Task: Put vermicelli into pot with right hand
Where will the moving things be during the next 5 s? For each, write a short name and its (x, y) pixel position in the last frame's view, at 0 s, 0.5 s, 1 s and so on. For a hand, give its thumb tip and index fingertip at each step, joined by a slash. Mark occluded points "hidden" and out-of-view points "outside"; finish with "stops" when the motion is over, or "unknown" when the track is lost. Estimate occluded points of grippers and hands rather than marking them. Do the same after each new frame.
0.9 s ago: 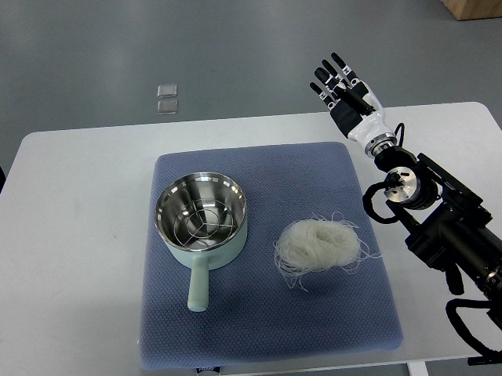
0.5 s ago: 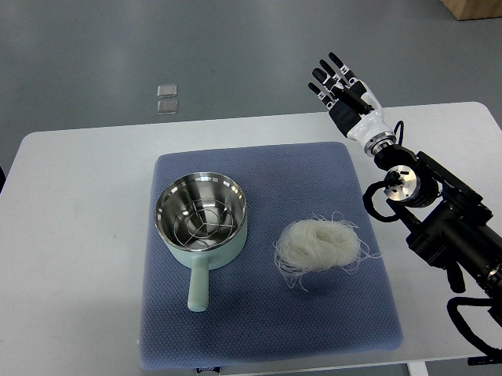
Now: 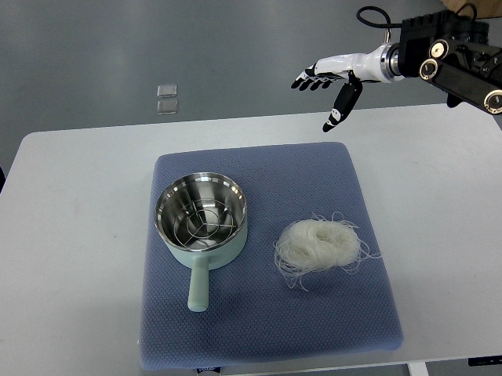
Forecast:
white vermicelli bundle: (318, 247) (318, 247) (318, 247) (318, 247) (317, 248) (280, 230) (235, 208) (189, 185) (188, 199) (195, 217) (196, 217)
right robot hand: (325, 129)/(293, 86) (323, 171)/(288, 131) (321, 213)/(283, 176) (329, 246)/(292, 208) (326, 260)/(293, 225) (286, 240)/(256, 206) (237, 212)/(211, 179) (189, 185)/(165, 152) (191, 198)/(159, 169) (207, 191)/(172, 161) (235, 55)/(226, 4)

